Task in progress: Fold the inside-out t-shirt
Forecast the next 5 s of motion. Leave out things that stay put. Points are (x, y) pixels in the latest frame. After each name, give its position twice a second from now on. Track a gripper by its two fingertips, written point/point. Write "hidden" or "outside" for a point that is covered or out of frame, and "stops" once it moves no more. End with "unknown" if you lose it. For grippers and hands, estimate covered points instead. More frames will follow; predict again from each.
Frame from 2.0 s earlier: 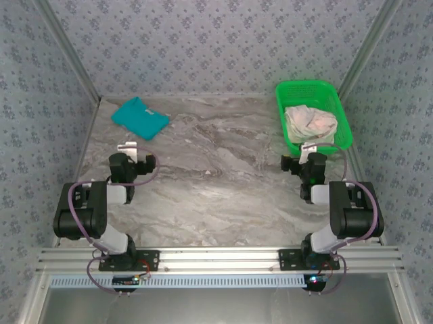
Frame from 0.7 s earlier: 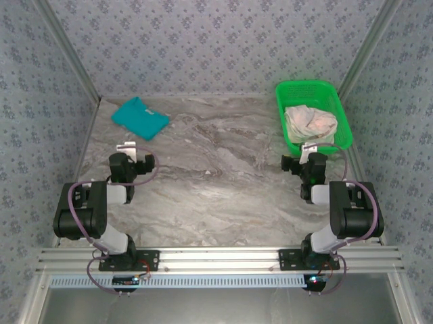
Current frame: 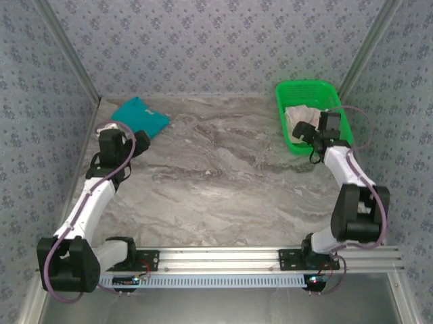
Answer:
peach patterned t-shirt: (311, 125) (311, 126) (302, 108) (259, 140) (217, 172) (214, 178) (269, 148) (268, 147) (268, 147) (268, 147) (265, 146)
robot's left gripper: (121, 148)/(142, 136) (129, 159)/(149, 147) (137, 161)/(157, 150) (140, 162)/(159, 152) (161, 175)/(179, 167) (175, 178)/(176, 178) (171, 144)/(179, 142) (184, 177)/(194, 175) (177, 165)/(189, 161) (167, 167)/(180, 162) (165, 168)/(179, 162)
robot's right gripper: (300, 130)/(321, 140) (299, 122)/(302, 124) (301, 79)/(301, 79) (229, 119)/(237, 116) (215, 167)/(226, 165) (222, 161)/(223, 161) (249, 119)/(257, 118) (262, 162)/(278, 162) (231, 165)/(232, 165) (265, 144)/(282, 144) (249, 152)/(249, 152)

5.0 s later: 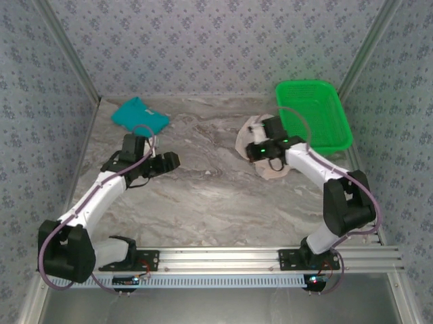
peach patterned t-shirt: (265, 146) (221, 182) (221, 182) (221, 183) (216, 179) (214, 173) (228, 165) (242, 156) (250, 150) (238, 151) (226, 153)
robot's left gripper: (165, 167)/(178, 162) (171, 171)/(184, 166) (203, 176)/(217, 178) (212, 167)/(226, 173) (213, 164)/(214, 165) (212, 154)/(213, 154) (212, 155)/(212, 155) (201, 146)/(206, 147) (225, 147)/(235, 154) (246, 162)/(251, 165) (182, 119)/(182, 119)
robot's right gripper: (247, 153)/(248, 152) (222, 177)/(233, 171) (244, 180)/(252, 181) (234, 160)/(234, 160) (229, 158)/(234, 157) (223, 179)/(235, 173) (217, 180)/(229, 172) (237, 139)/(238, 139) (252, 98)/(252, 98) (255, 101)/(255, 101) (279, 92)/(280, 92)

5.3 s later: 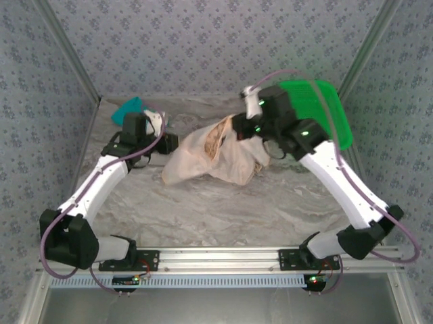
peach patterned t-shirt: (219, 154) (214, 169) (214, 169) (214, 169) (213, 169) (212, 169) (213, 166) (213, 168) (212, 168) (208, 165) (205, 158)
robot's left gripper: (171, 139)/(178, 140) (174, 168)/(184, 168) (210, 173)/(222, 179) (218, 171)/(227, 184) (221, 173)/(227, 188) (213, 178)/(224, 186) (216, 194)/(227, 209) (217, 189)/(218, 190) (195, 163)/(195, 164) (171, 146)/(171, 146) (158, 116)/(158, 116)
robot's right gripper: (233, 121)/(234, 121) (221, 165)/(232, 165) (246, 186)/(254, 188) (246, 178)/(253, 179) (245, 185)/(246, 185) (222, 202)/(231, 200) (261, 171)/(272, 179) (247, 171)/(258, 179) (246, 169)/(259, 178) (249, 165)/(256, 171) (272, 138)/(272, 138)

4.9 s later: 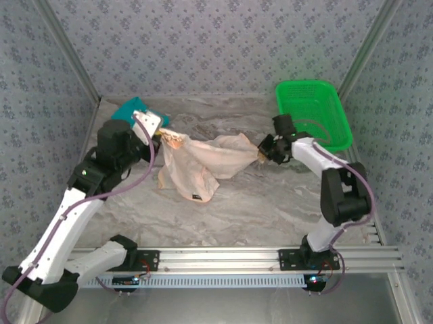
peach patterned t-shirt: (203, 161) (215, 145) (227, 130) (208, 96) (207, 117) (211, 163) (210, 189) (209, 186) (209, 183) (209, 177) (208, 167)
robot's left gripper: (158, 132)/(158, 132) (154, 58)/(155, 58) (157, 56)/(157, 56) (148, 33)/(149, 34) (126, 61)/(126, 62) (141, 78)/(142, 78) (158, 117)/(165, 120) (159, 135)/(169, 135) (164, 160)/(172, 158) (202, 128)/(209, 129) (189, 138)/(197, 139)
robot's right gripper: (262, 153)/(263, 153) (299, 99)/(300, 99) (299, 101)/(300, 102) (287, 51)/(288, 51) (289, 88)/(289, 88) (283, 105)/(283, 105) (257, 131)/(266, 138) (263, 161)/(275, 166) (273, 188)/(275, 189) (251, 208)/(254, 208) (253, 179)/(260, 180)

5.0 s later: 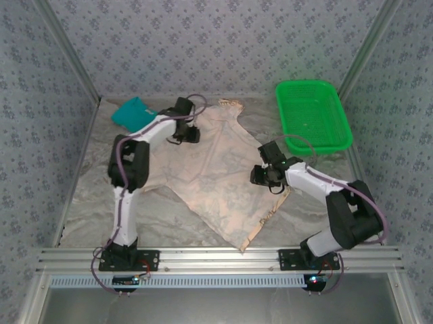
peach patterned t-shirt: (208, 167) (213, 171) (217, 166) stops
robot's left gripper: (188, 139)/(196, 140) (187, 135)/(189, 135) (200, 129)/(207, 130) (191, 136)/(198, 138) (226, 212)/(229, 222) (236, 201)/(242, 215) (241, 194)/(244, 199) (228, 173)/(229, 173) (224, 161)/(224, 161) (217, 151)/(217, 152) (185, 134)/(186, 134)
robot's right gripper: (253, 179)/(260, 180) (235, 208)/(238, 207) (236, 192)/(247, 193) (258, 215)/(267, 217) (263, 207)/(263, 208) (260, 186)/(260, 186) (260, 177)/(260, 177) (256, 170)/(262, 174) (222, 204)/(237, 197) (218, 185)/(223, 183) (242, 177)/(242, 177)

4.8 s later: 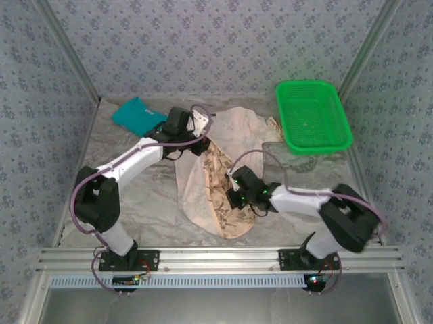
peach patterned t-shirt: (219, 165) (218, 165) (216, 165) (215, 166) (214, 169) (216, 175) (218, 178) (220, 181) (222, 184) stops
robot's left gripper: (209, 143)/(209, 143) (166, 148)/(166, 148) (180, 160)/(191, 162) (211, 170)/(217, 173) (170, 123)/(170, 123) (166, 174)/(174, 171) (194, 163)/(204, 167) (194, 156)/(203, 164) (206, 159)/(215, 169) (202, 154)/(212, 161) (205, 162)/(215, 168)
robot's right gripper: (228, 194)/(229, 194) (261, 175)/(261, 175) (244, 193)/(254, 190) (233, 183)/(234, 183) (263, 158)/(263, 158) (256, 189)/(266, 187) (230, 180)/(239, 174) (225, 163)/(225, 162) (239, 151)/(239, 151) (245, 169)/(256, 168) (224, 186)/(233, 184)

